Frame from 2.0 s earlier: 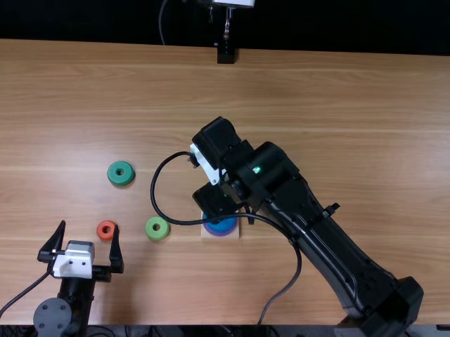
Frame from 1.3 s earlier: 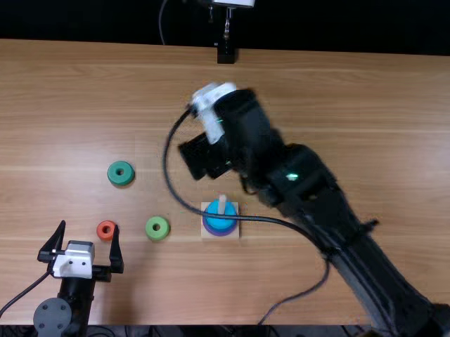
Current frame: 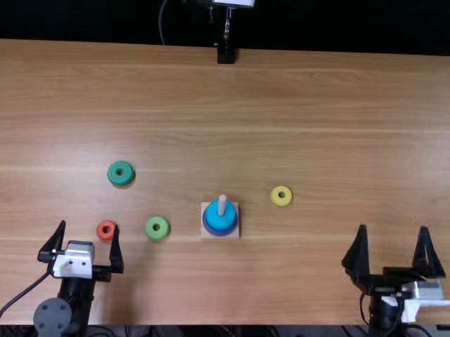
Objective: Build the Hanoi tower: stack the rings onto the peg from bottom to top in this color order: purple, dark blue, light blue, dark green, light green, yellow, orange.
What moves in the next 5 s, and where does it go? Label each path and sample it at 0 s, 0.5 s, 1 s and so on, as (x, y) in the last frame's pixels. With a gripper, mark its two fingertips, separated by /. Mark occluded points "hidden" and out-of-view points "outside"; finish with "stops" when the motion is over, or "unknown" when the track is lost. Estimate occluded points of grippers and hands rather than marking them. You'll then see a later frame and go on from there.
robot's left gripper: (68, 222)/(117, 227) (68, 222)/(117, 227) (68, 222)/(117, 227) (68, 222)/(117, 227) (68, 222)/(117, 227) (68, 222)/(117, 227) (68, 221)/(117, 226) (52, 210)/(106, 213) (67, 146)/(120, 155) (88, 125)/(135, 135) (97, 153)/(139, 160)
robot's right gripper: (364, 224)/(424, 226) (361, 223)/(419, 225) (346, 220)/(398, 222) (333, 227)/(380, 229) stops

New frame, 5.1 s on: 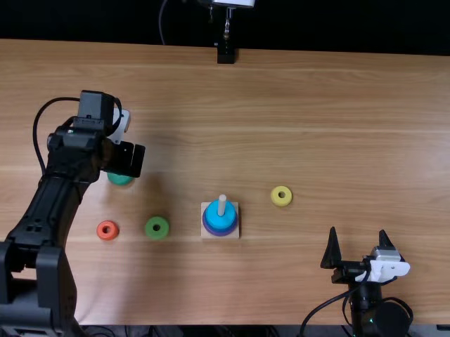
dark green ring: (121, 173) (121, 173) (121, 173) (121, 173) (121, 174) (123, 177) (125, 185) (148, 175) (178, 180) hidden hidden
robot's left gripper: (94, 153)/(136, 161) (96, 159)/(137, 167) (98, 164)/(137, 172) (98, 165)/(138, 173) (102, 167)/(140, 175) (110, 176)/(135, 182) (110, 176)/(137, 183) (135, 165)/(165, 170) (169, 177)/(200, 182) (191, 178)/(223, 183) (200, 184)/(231, 189)

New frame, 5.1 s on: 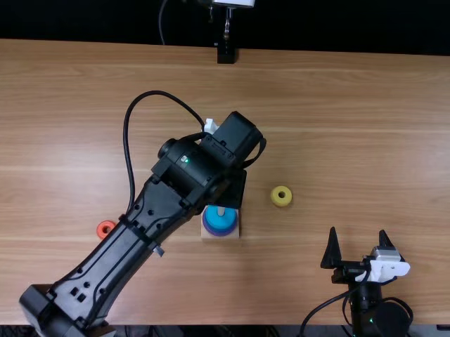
dark green ring: hidden (223, 196) (223, 200) (223, 205) (221, 211) stops
light green ring: hidden hidden hidden hidden (157, 228) (157, 228) (157, 228) (157, 228) (157, 227) (155, 226) (150, 222)
robot's left gripper: (200, 185)/(232, 190) (207, 190)/(237, 195) (208, 190)/(239, 196) (207, 180)/(249, 187) (151, 147)/(199, 145) (140, 192)/(182, 207) (135, 209)/(175, 224) (137, 209)/(176, 224) (132, 216)/(170, 230) (140, 218)/(164, 227) (138, 215)/(161, 224)

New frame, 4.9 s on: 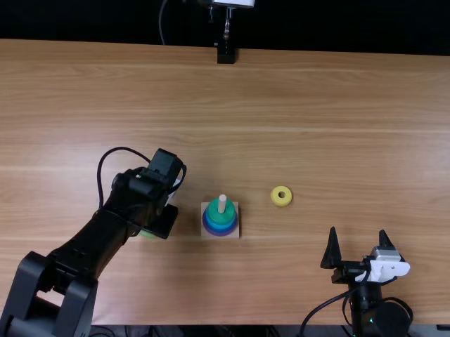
light green ring: (150, 225) (148, 202) (180, 188) (208, 192) (220, 193) (224, 196) (226, 200) (225, 202) (221, 208) stops
robot's left gripper: (139, 217)/(161, 226) (136, 193)/(163, 200) (166, 176)/(195, 180) (194, 185)/(222, 190) (207, 186)/(236, 190) (209, 187)/(237, 192) (212, 190)/(240, 195) (210, 193)/(238, 198) (196, 178)/(236, 182) (115, 114)/(163, 104) (73, 200)/(123, 203)

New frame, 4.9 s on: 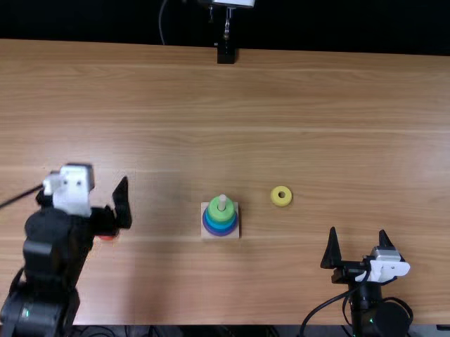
robot's left gripper: (75, 180)/(126, 182) (75, 223)/(122, 227) stops
robot's right gripper: (333, 227)/(380, 229) (333, 227)/(380, 229) (333, 227)/(380, 229) (333, 227)/(380, 229) (333, 227)/(380, 229) (333, 227)/(380, 229) (353, 211)/(407, 214) (349, 163)/(403, 163) (282, 169)/(326, 158) (258, 181)/(297, 168) (257, 195)/(294, 183)

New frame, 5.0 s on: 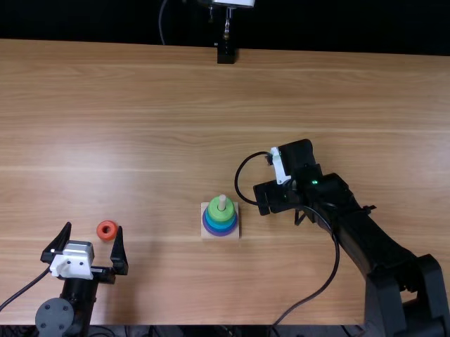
robot's right gripper: (257, 195)/(294, 183) (256, 197)/(292, 185) (258, 200)/(291, 189) (268, 197)/(286, 190) (273, 191)/(293, 184) (268, 181)/(290, 171) (242, 193)/(263, 179) (226, 202)/(245, 185) (220, 200)/(240, 183) (217, 201)/(236, 185) (212, 205)/(230, 188)

